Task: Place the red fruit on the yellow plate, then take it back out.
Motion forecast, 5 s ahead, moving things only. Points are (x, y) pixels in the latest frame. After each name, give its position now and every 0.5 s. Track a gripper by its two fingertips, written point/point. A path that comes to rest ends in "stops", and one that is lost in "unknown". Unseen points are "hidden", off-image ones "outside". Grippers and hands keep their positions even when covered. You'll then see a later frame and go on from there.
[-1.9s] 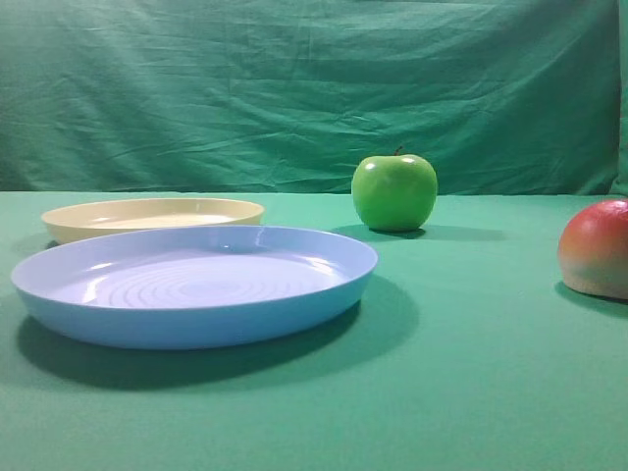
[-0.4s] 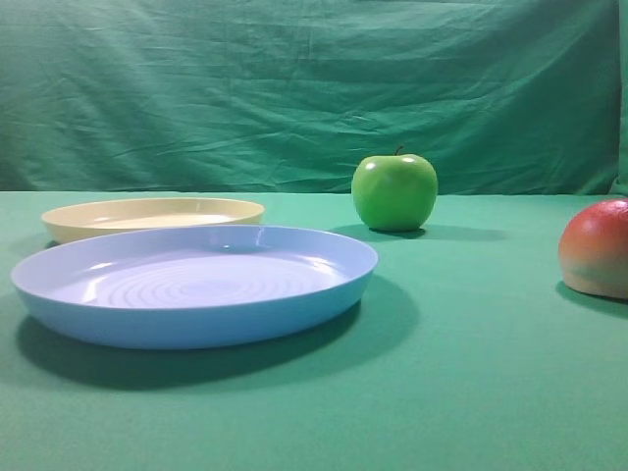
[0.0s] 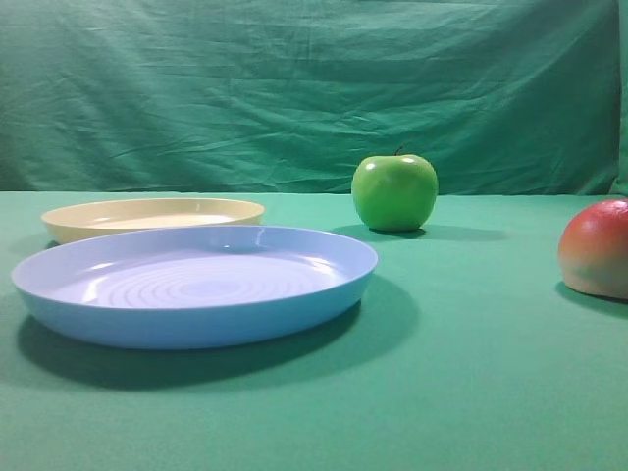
red fruit: (615, 249) (615, 249) (615, 249) (615, 249) (615, 249) (615, 249) (624, 248) (533, 106) (324, 98) (182, 159) (165, 199)
black robot gripper: outside outside outside outside (581, 174)/(626, 169) (572, 252)/(626, 246) (591, 277)/(626, 267) (487, 133)/(558, 113) (283, 113)/(351, 89) (145, 171)/(209, 146) (161, 119)/(212, 109)

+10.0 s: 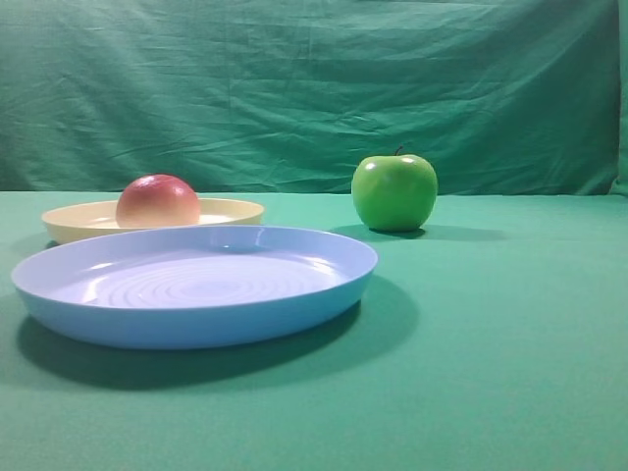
red fruit: (158, 206) (158, 206) (158, 206) (158, 206) (158, 206) (158, 206) (159, 206) (160, 205) (171, 190) (231, 99) (292, 7)
black robot gripper: outside outside outside outside outside outside (201, 75)/(230, 78) (155, 151)/(222, 150) (116, 214)/(215, 210) outside outside

